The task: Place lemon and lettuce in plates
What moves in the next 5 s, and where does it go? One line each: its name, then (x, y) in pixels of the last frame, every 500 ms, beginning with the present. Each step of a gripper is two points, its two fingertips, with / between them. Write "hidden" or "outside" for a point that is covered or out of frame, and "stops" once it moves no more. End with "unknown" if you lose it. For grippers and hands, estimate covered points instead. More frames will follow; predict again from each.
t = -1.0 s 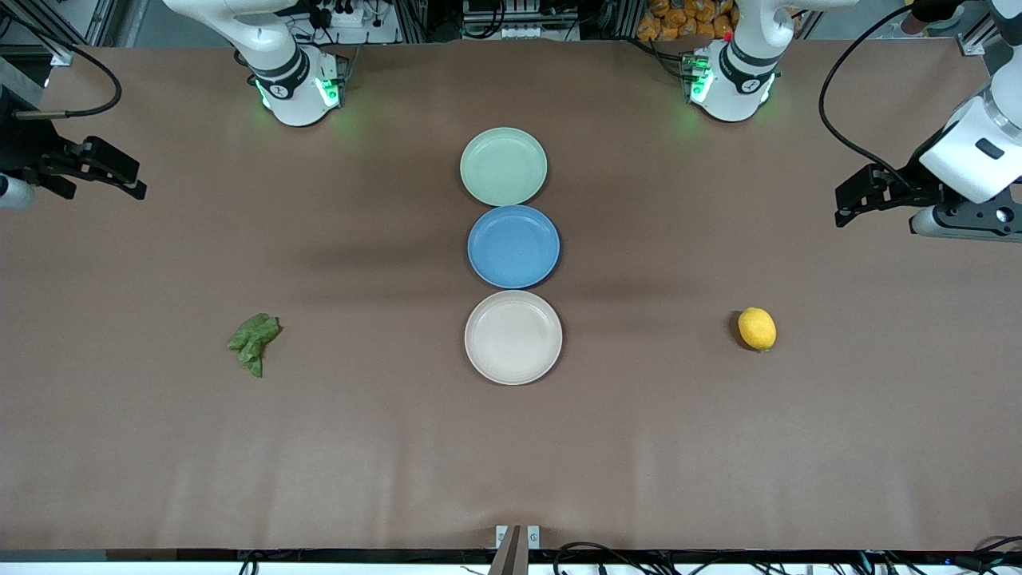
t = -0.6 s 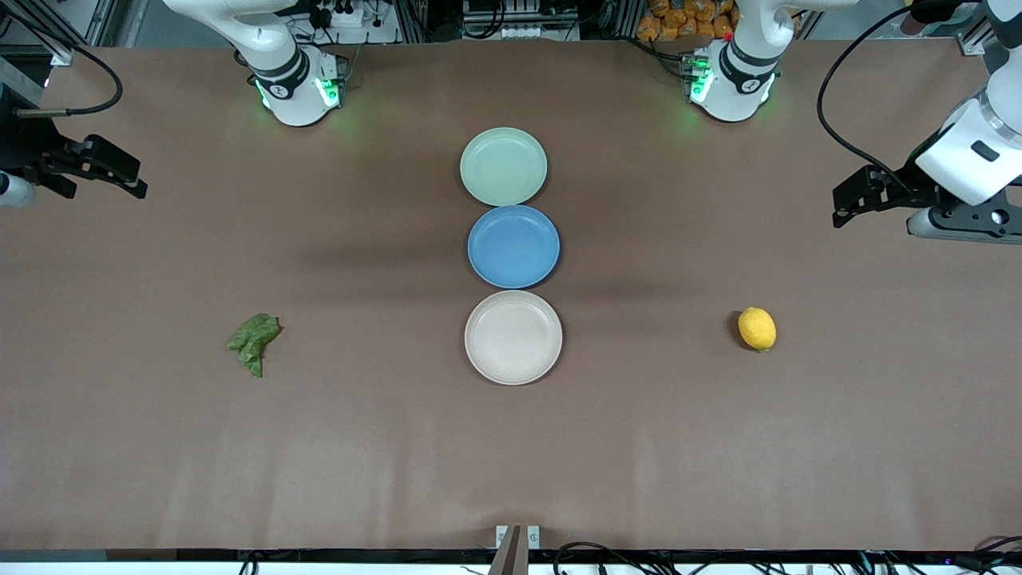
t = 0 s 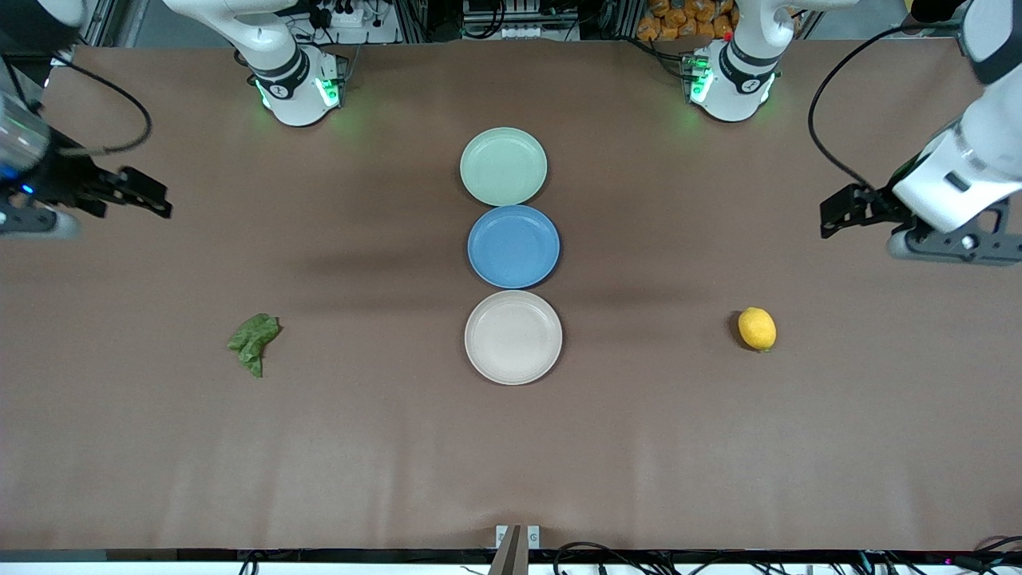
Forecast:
yellow lemon: (757, 329) (757, 329) (758, 329) (766, 333) (765, 340) (759, 348) (708, 362) (623, 359) (569, 355) (526, 351) (515, 327)
green lettuce leaf: (254, 342) (254, 342) (254, 342) (254, 342) (253, 342) (252, 341) (246, 328) (242, 298) (288, 247) (346, 193) (429, 160)
robot's left gripper: (826, 234)/(891, 238) (782, 282)/(838, 285) (756, 316)/(802, 316) (743, 324)/(785, 323) (746, 329)/(777, 328) (744, 341)/(776, 340) (693, 361)/(727, 358) (605, 357)/(637, 348) (521, 340)/(551, 332) (501, 345)/(531, 337) (500, 347)/(538, 336)
robot's right gripper: (106, 211)/(166, 211) (166, 257)/(217, 258) (205, 299)/(250, 301) (217, 321)/(260, 324) (220, 334)/(260, 339) (235, 338)/(264, 342) (247, 331)/(249, 332) (240, 299)/(242, 299) (243, 241)/(245, 242) (328, 178)/(331, 178) (438, 142)/(440, 142)

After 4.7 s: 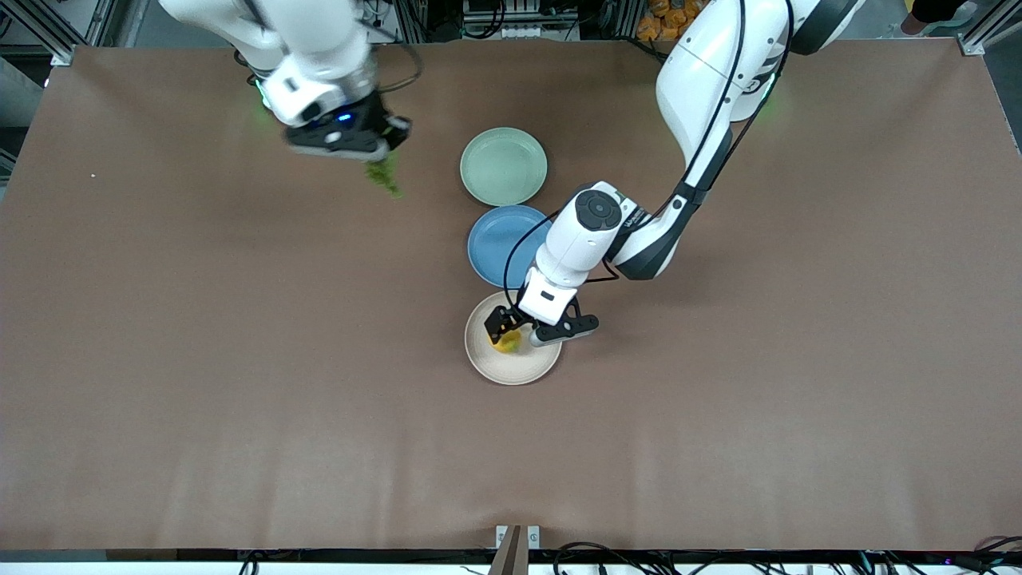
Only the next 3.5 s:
yellow lemon: (508, 337) (522, 317) (522, 320) (523, 321) (524, 319) (522, 324) stops
green lettuce leaf: (383, 168) (470, 154) (504, 162) (505, 165) (495, 171) stops
robot's left gripper: (493, 340)/(532, 331) (525, 363)/(564, 350) (608, 395)/(648, 378) (710, 377)/(758, 367) (738, 328)/(790, 324) (786, 287)/(845, 284) (812, 239)/(877, 238) (806, 227)/(872, 228)
robot's right gripper: (379, 157)/(381, 157) (472, 139)/(474, 139) (500, 155)/(502, 155) (500, 160)/(502, 160) (487, 158)/(508, 161) (480, 149)/(523, 156) (439, 123)/(491, 130) (327, 141)/(388, 144)

